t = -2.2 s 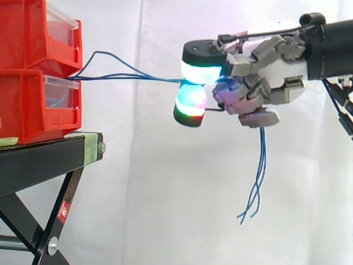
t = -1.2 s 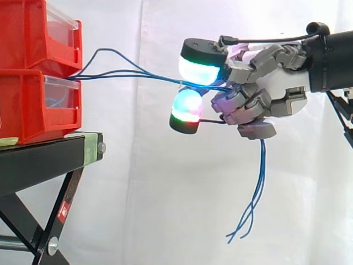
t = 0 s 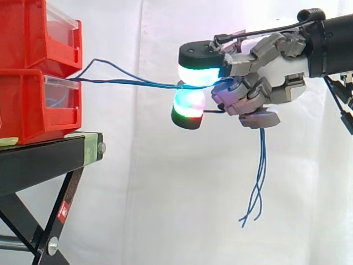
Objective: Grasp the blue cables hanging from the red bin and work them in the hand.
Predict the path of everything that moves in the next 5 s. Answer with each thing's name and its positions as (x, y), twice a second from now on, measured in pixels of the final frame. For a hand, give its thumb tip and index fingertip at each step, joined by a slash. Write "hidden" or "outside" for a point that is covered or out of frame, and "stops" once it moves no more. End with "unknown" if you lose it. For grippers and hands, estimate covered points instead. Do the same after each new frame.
blue cable bundle: (206, 91) (203, 95) (200, 120) (193, 136) (184, 144) (184, 134) (186, 135) (186, 136) (185, 137) (184, 138) (181, 137)
five-fingered robot hand: (189, 76)/(188, 108) (179, 77)/(176, 114) (163, 104)/(162, 144) (149, 118)/(148, 160) (137, 124)/(136, 167) (142, 113)/(140, 150) (145, 117)/(143, 152) (145, 119)/(144, 153) (145, 121)/(144, 153) stops

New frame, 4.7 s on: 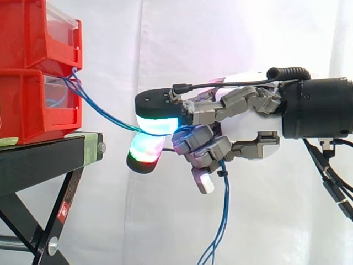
blue cable bundle: (183, 138) (180, 137) (179, 137) (178, 136) (179, 136) (182, 138) (183, 134) (183, 131) (184, 129) (184, 120) (184, 107)
five-fingered robot hand: (146, 123)/(144, 153) (147, 123)/(146, 151) (149, 122)/(143, 146) (151, 122)/(138, 139) (153, 121)/(135, 135) (155, 125)/(133, 140) (159, 147)/(132, 141) (158, 150)/(132, 141) (159, 122)/(140, 146) (158, 94)/(146, 141) (155, 77)/(148, 125)

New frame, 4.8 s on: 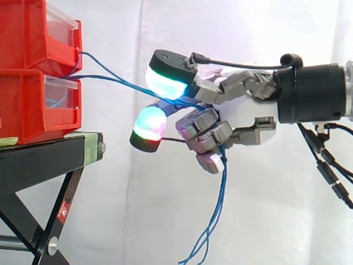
blue cable bundle: (183, 112) (185, 99) (186, 87) (188, 79) (189, 79) (189, 80) (189, 82) (189, 83) (187, 85) (186, 87) (185, 88)
five-fingered robot hand: (155, 81)/(147, 131) (156, 70)/(150, 115) (157, 60)/(154, 99) (157, 53)/(153, 89) (159, 50)/(152, 91) (160, 53)/(152, 92) (161, 62)/(153, 94) (160, 66)/(153, 95) (158, 71)/(150, 98) (156, 74)/(148, 100) (156, 76)/(146, 101)

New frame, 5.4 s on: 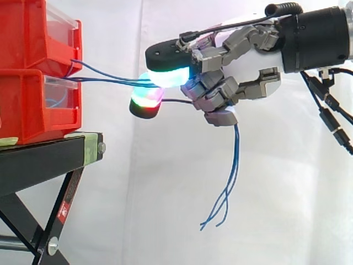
blue cable bundle: (185, 88) (182, 96) (181, 102) (181, 102) (181, 102) (181, 101) (181, 99) (182, 96) (185, 89) (185, 86) (183, 79)
five-fingered robot hand: (156, 75)/(146, 100) (157, 86)/(145, 103) (164, 98)/(145, 103) (164, 98)/(144, 101) (164, 98)/(143, 100) (165, 98)/(142, 98) (165, 99)/(138, 90) (164, 96)/(137, 88) (161, 78)/(145, 95) (162, 64)/(151, 96) (159, 60)/(149, 90)

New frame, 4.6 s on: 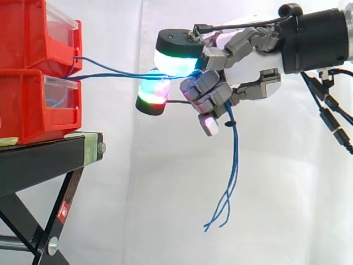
blue cable bundle: (185, 85) (182, 78) (179, 71) (177, 64) (179, 56) (182, 61) (180, 54) (179, 47) (180, 49) (181, 52) (181, 56)
five-fingered robot hand: (163, 61)/(152, 96) (158, 59)/(148, 88) (152, 57)/(144, 81) (148, 54)/(141, 73) (148, 46)/(141, 65) (152, 53)/(144, 72) (159, 55)/(139, 63) (183, 80)/(125, 46) (163, 59)/(133, 54) (160, 37)/(146, 63) (157, 29)/(153, 71)

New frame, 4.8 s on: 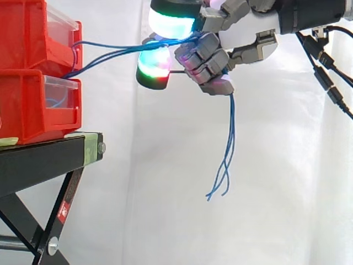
blue cable bundle: (181, 54) (180, 59) (180, 64) (180, 64) (176, 68) (175, 68) (177, 62) (180, 58) (183, 58) (187, 57) (187, 59)
five-fingered robot hand: (158, 23)/(153, 69) (156, 38)/(151, 75) (154, 53)/(149, 81) (154, 55)/(147, 79) (188, 93)/(131, 60) (189, 94)/(131, 57) (169, 57)/(137, 65) (156, 35)/(142, 70) (154, 35)/(145, 70) (152, 38)/(145, 71) (151, 43)/(144, 73)

